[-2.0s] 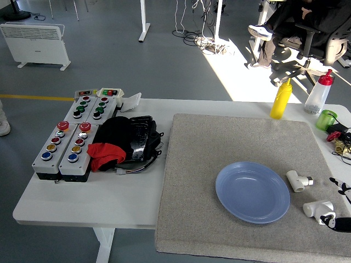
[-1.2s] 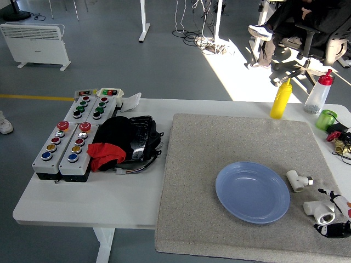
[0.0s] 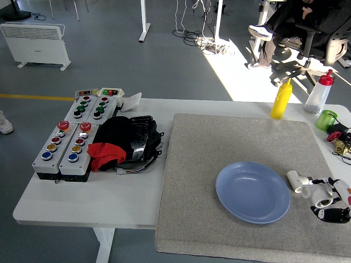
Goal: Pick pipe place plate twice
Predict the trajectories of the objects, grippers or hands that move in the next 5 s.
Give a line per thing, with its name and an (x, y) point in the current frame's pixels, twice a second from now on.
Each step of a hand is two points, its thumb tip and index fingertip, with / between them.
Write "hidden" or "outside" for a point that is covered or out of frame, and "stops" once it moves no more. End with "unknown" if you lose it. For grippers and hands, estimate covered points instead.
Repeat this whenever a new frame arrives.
large white pipe tee fitting: (318, 195) (268, 175) (257, 176) (260, 178) stops
small white threaded pipe tee: (298, 181) (298, 181) (298, 181) hidden (298, 181) (298, 181) (298, 181) (298, 182) (300, 181) (306, 172) (286, 166)
five-fingered robot hand: (312, 208)/(312, 182) (266, 190)/(262, 163) (257, 190)/(251, 165) (263, 191)/(257, 158) (286, 186)/(283, 150) (303, 190)/(301, 156) (301, 194)/(296, 164) (297, 195)/(290, 170) (297, 195)/(291, 171) (302, 185)/(297, 161) (284, 180)/(276, 155)

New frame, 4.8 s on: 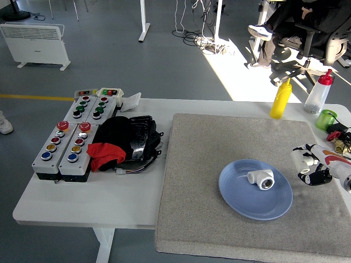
small white threaded pipe tee: (303, 161) (259, 174) (253, 188) (237, 197) stops
five-fingered robot hand: (299, 175)/(293, 150) (261, 189)/(249, 162) (256, 203)/(242, 178) (255, 207)/(237, 170) (256, 185)/(248, 145) outside outside outside outside outside outside

